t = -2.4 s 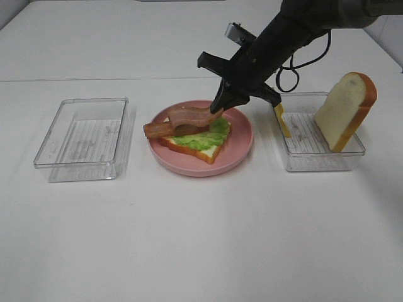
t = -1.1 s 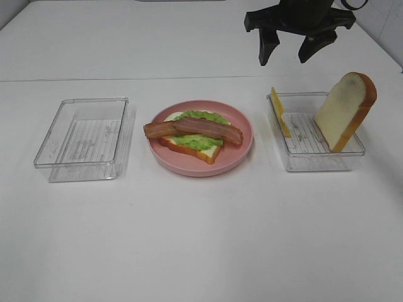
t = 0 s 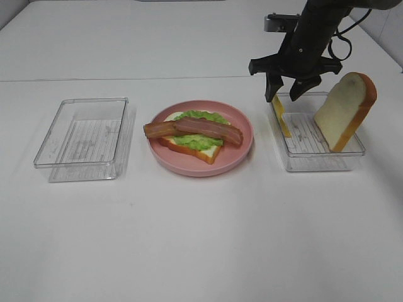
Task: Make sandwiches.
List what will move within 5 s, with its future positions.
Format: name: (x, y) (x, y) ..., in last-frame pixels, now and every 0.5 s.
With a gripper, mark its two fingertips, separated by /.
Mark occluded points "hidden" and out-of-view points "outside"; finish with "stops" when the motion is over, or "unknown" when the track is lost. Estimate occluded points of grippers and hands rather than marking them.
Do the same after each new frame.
yellow cheese slice: (280, 113) (281, 107) (281, 101) (244, 68) (186, 96) (178, 113) (190, 120) (201, 127) stops
black robot gripper: (269, 102)/(293, 101) (275, 99)/(289, 98) (281, 96)/(285, 95) (244, 61)/(248, 60) (186, 90)/(190, 90) (178, 103)/(191, 103) (190, 104)/(214, 103) (201, 105)/(237, 104) (272, 55)/(315, 54) (309, 61)/(349, 59) (327, 80)/(361, 76)

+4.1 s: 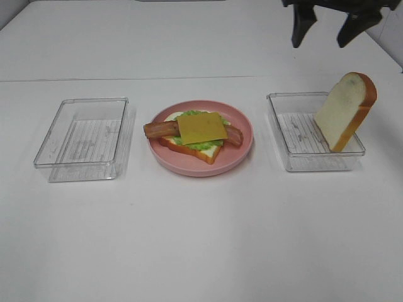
white bread slice: (346, 111) (345, 111) (345, 111) (344, 111) (329, 84) (270, 53) (194, 82) (179, 107) (191, 116) (197, 122) (198, 123)
black robot gripper: (295, 47)/(341, 47) (314, 66)/(352, 64) (332, 85)/(364, 81) (345, 97)/(367, 92) (334, 70)/(350, 67) (279, 37)/(295, 38) (203, 69)/(217, 72) (189, 95)/(201, 100) (199, 102)/(219, 110) (208, 96)/(249, 111) (259, 77)/(310, 79)

